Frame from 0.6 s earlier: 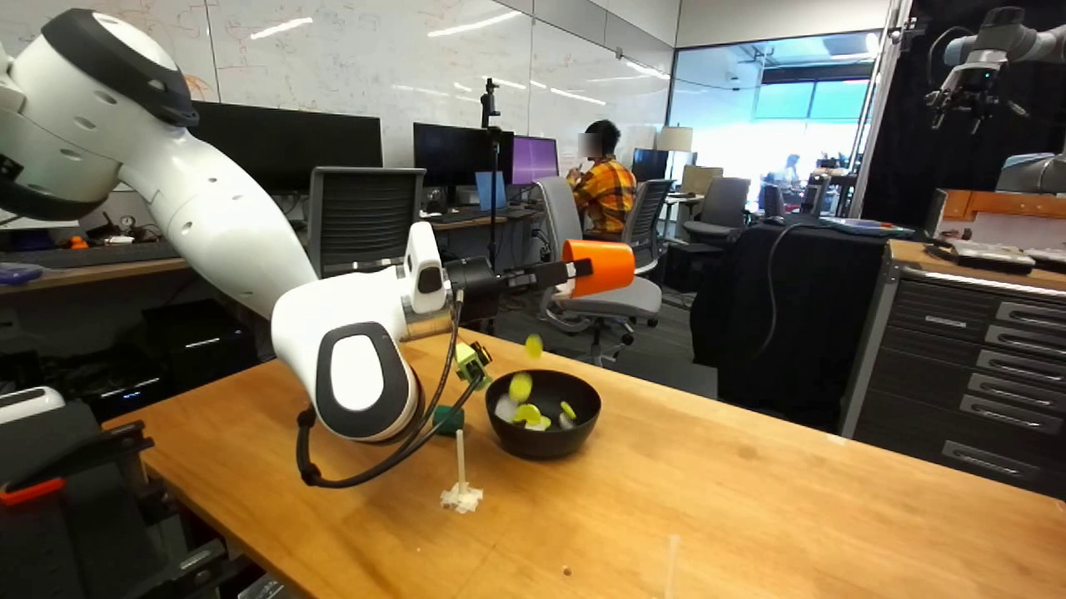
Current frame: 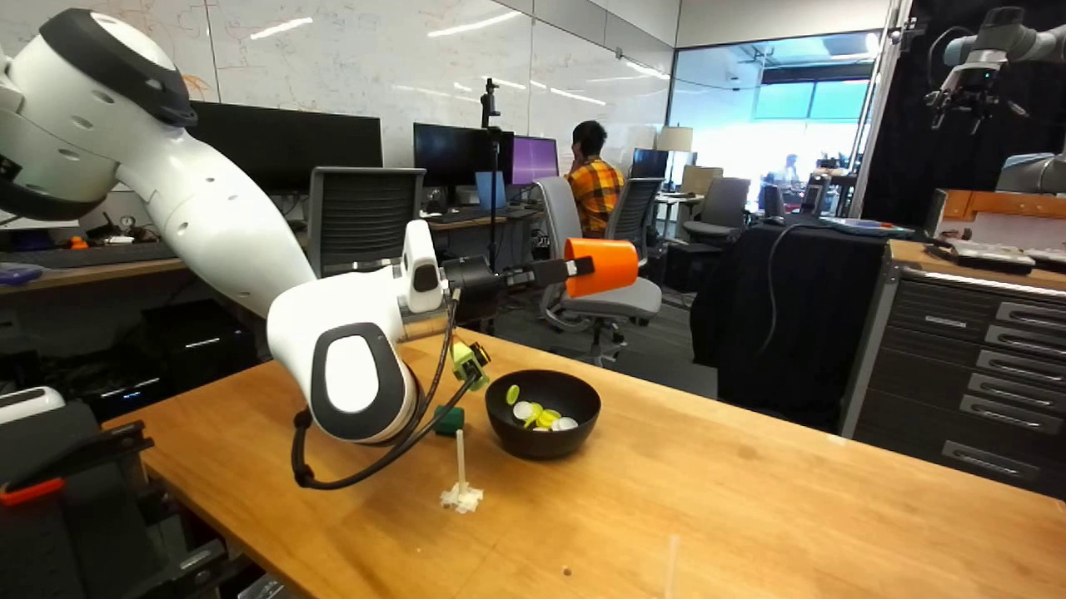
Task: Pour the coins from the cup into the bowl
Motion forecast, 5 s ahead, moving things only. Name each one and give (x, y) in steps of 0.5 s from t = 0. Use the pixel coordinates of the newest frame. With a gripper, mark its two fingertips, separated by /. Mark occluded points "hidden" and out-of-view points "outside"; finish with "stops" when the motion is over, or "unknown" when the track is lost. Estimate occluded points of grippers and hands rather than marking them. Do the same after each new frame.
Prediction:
orange cup: (600, 266) (615, 307) (631, 349) (672, 388) (731, 409) (749, 412) (767, 424) (757, 433) (712, 415) (672, 410) (639, 434)
gripper: (590, 264)/(589, 265) (592, 264)/(590, 265) (596, 301)/(595, 301) (664, 402)/(662, 401) (723, 420)/(721, 417) (734, 422)/(733, 419) (760, 434)/(759, 432) (768, 445)/(766, 442) (720, 406)/(718, 404) (686, 398)/(684, 396) (656, 428)/(654, 426)

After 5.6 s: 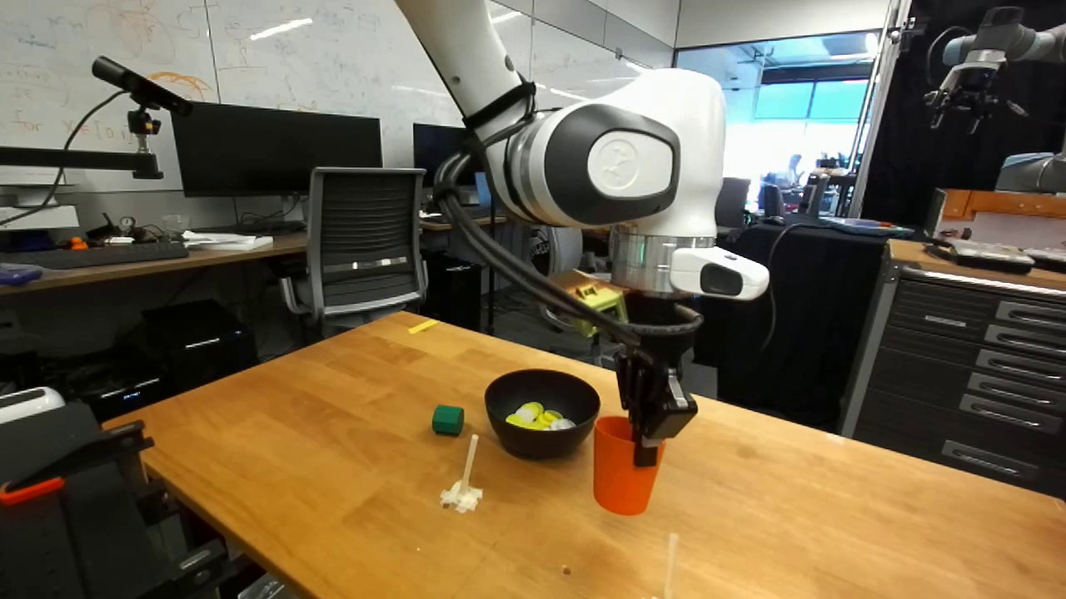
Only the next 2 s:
orange cup: (626, 464) (626, 493) stops
gripper: (641, 463)/(639, 460) (633, 500)/(631, 497) (632, 510)/(628, 499) (637, 528)/(621, 480) (656, 505)/(633, 445)

